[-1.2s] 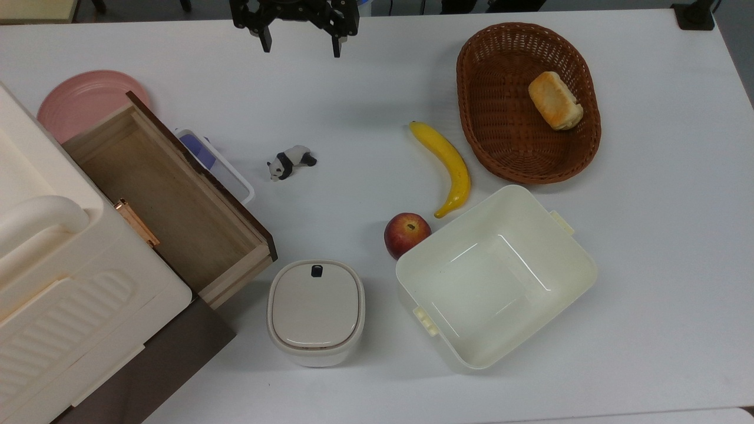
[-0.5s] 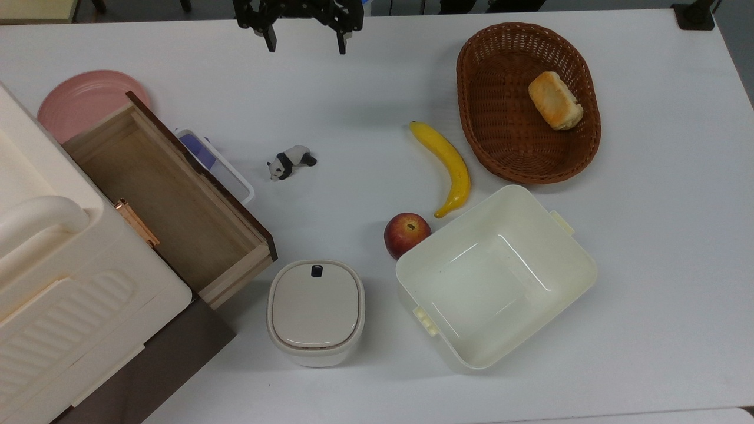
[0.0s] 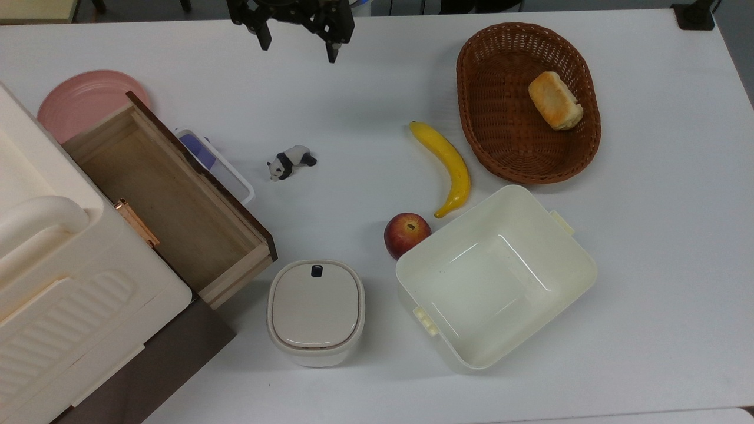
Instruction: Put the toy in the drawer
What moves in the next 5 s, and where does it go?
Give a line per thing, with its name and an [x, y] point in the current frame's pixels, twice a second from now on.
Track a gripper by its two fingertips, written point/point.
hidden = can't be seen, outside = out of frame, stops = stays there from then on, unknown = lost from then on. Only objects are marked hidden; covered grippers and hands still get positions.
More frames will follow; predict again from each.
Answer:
toy panda: [291, 163] [291, 163] [291, 163] [291, 163] [291, 163] [291, 163] [291, 163] [292, 164] [290, 170] [290, 177] [309, 186]
gripper: [269, 46]/[330, 57] [269, 73]/[321, 94] [283, 101]/[328, 124] [282, 133]/[324, 157] [278, 138]/[320, 162] [276, 147]/[316, 171] [272, 149]/[312, 173] [277, 158]/[305, 175] [282, 163]/[300, 173] [272, 176]/[291, 186] [300, 185]/[321, 194]

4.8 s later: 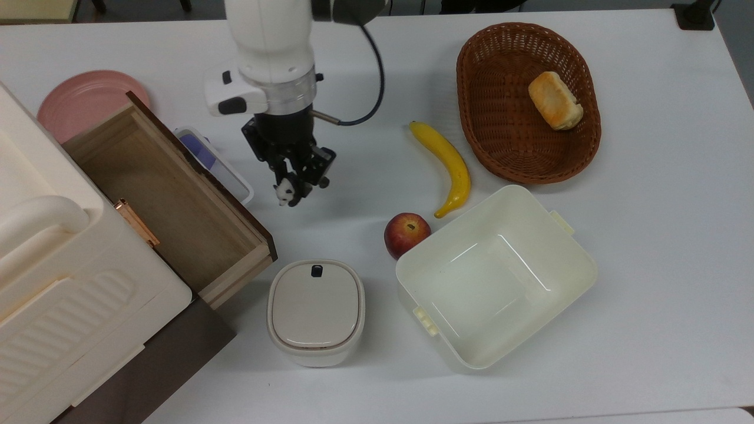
toy panda: [300, 185] [304, 185] [218, 180] [151, 176] [153, 188] [165, 208] stops
gripper: [284, 183]/[305, 193] [295, 185]/[317, 194] [199, 175]/[218, 185] [137, 175]/[155, 186] [140, 187]/[158, 198] [143, 191]/[165, 204] [152, 191]/[177, 206] [212, 185]/[247, 196] [286, 126]/[352, 132] [288, 46]/[357, 51] [275, 40]/[341, 47]

